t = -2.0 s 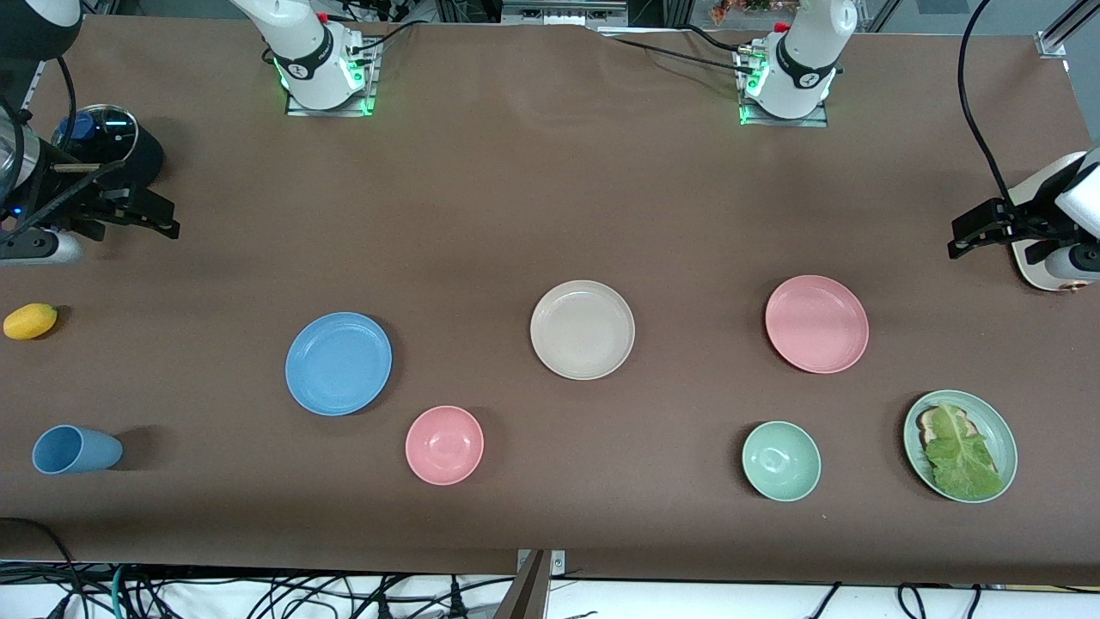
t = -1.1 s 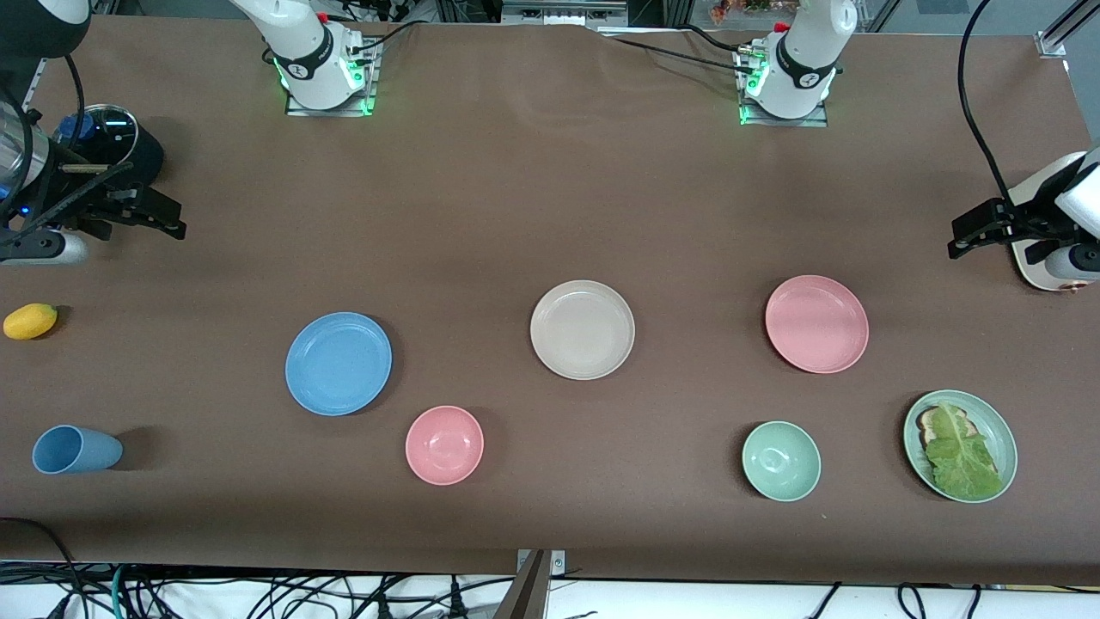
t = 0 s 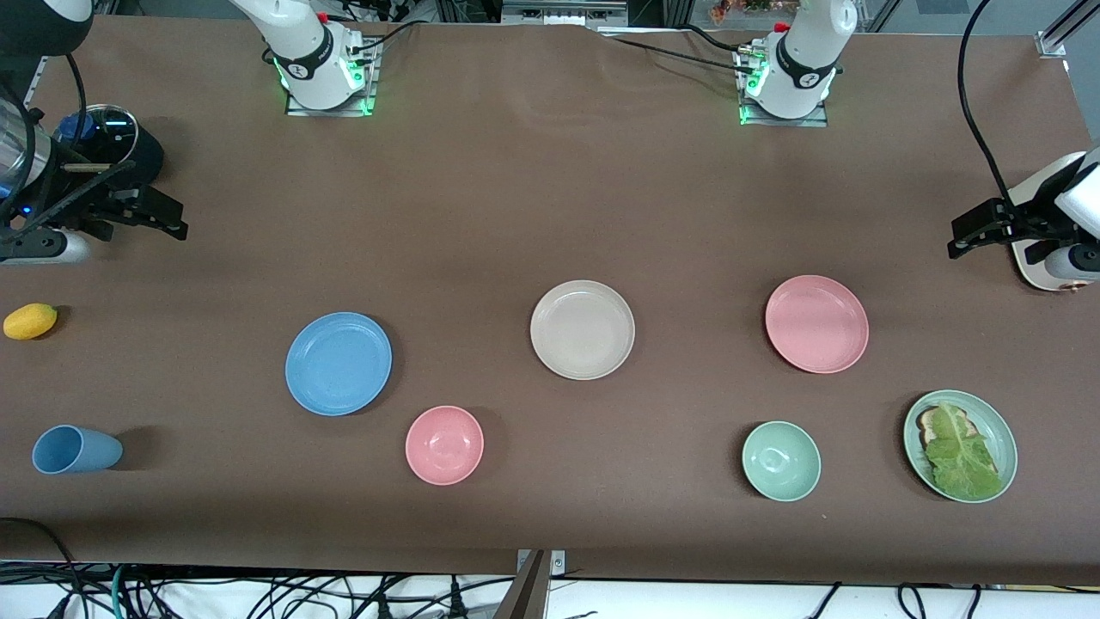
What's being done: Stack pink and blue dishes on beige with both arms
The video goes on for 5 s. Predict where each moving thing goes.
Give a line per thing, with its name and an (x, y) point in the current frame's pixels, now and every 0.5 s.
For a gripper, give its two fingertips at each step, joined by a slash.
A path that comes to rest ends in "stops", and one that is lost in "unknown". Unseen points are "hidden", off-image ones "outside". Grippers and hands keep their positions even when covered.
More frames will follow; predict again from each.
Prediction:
pink plate: (816, 323) (816, 323) (816, 323) (816, 323) (816, 323) (816, 323) (816, 323) (816, 323) (815, 323) (796, 321) (753, 319)
robot's left gripper: (952, 251)/(1025, 256) (951, 251)/(1024, 256) (951, 251)/(1023, 256) (946, 251)/(1018, 257) (944, 251)/(1016, 257) (923, 273)/(987, 278) (889, 310)/(942, 312) (865, 323)/(910, 326) (844, 318)/(877, 321) (848, 319)/(851, 319) (827, 312)/(829, 312)
robot's right gripper: (113, 236)/(181, 234) (111, 240)/(180, 238) (109, 244)/(178, 242) (155, 287)/(216, 286) (154, 287)/(217, 285) (186, 301)/(244, 300) (213, 341)/(267, 340) (247, 373)/(295, 372) (268, 371)/(310, 370) (276, 369)/(310, 369) (281, 368)/(307, 367)

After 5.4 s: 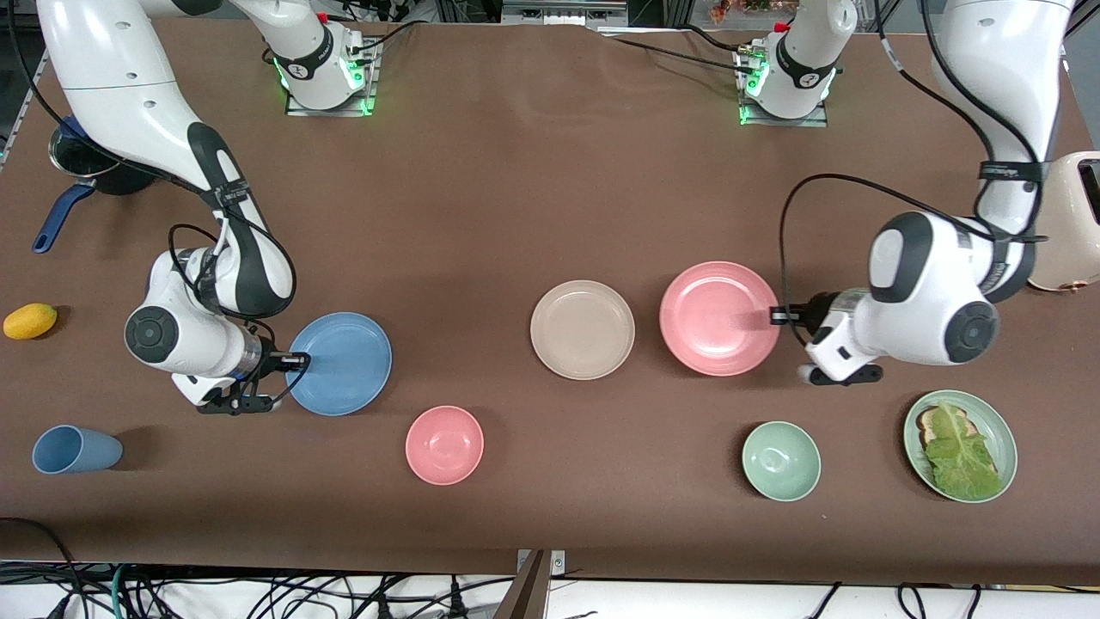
pink plate: (720, 318) (632, 324) (592, 328) (583, 328) stops
blue plate: (339, 363) (337, 366) (338, 369) (343, 376) (404, 365) (519, 324) (574, 314) (586, 317) stops
robot's left gripper: (771, 311)/(773, 311) (677, 312)/(680, 312) (637, 319)/(641, 319) (645, 342)/(681, 335) (711, 345)/(757, 335) (800, 333)/(850, 326) (871, 320)/(926, 314) (918, 268)/(984, 263) (944, 236)/(1015, 234) stops
robot's right gripper: (285, 368)/(300, 367) (287, 368)/(292, 368) (286, 370)/(289, 370) (286, 379)/(288, 379) (345, 364)/(348, 364) (476, 309)/(478, 310) (520, 296)/(522, 296) (538, 301)/(540, 301) (535, 304)/(537, 304) (520, 305)/(545, 312) (448, 329)/(497, 339)

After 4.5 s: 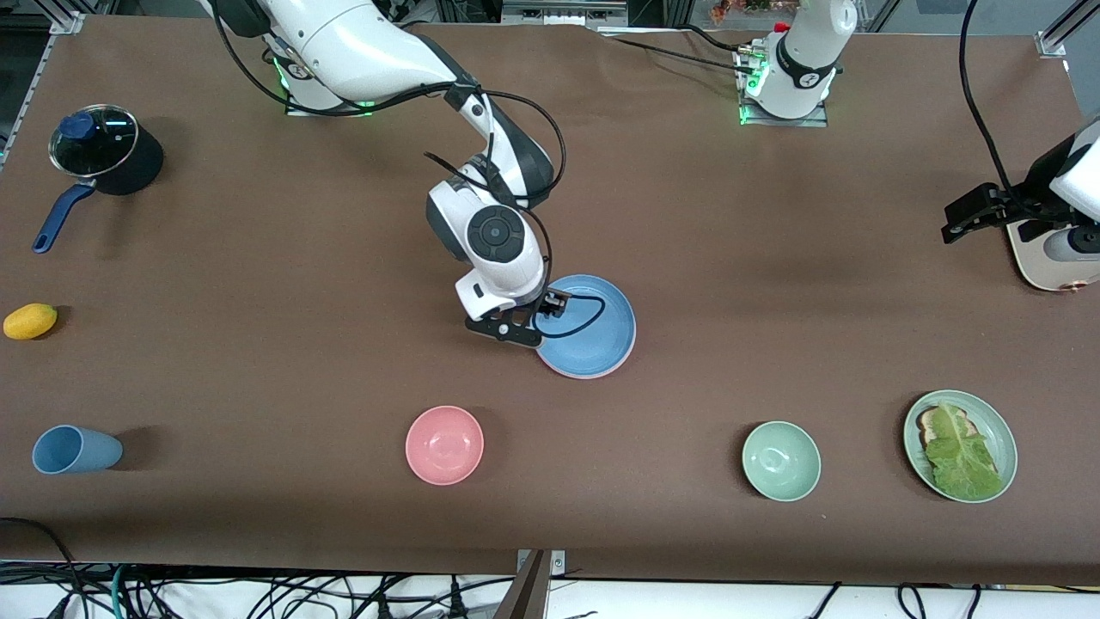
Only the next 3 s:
robot's right gripper: (518, 306)/(546, 313) (437, 332)/(488, 342) (313, 338)/(370, 346) (220, 289)/(283, 293) (176, 243)/(238, 247) (170, 244)/(232, 247) (156, 232)/(221, 232)

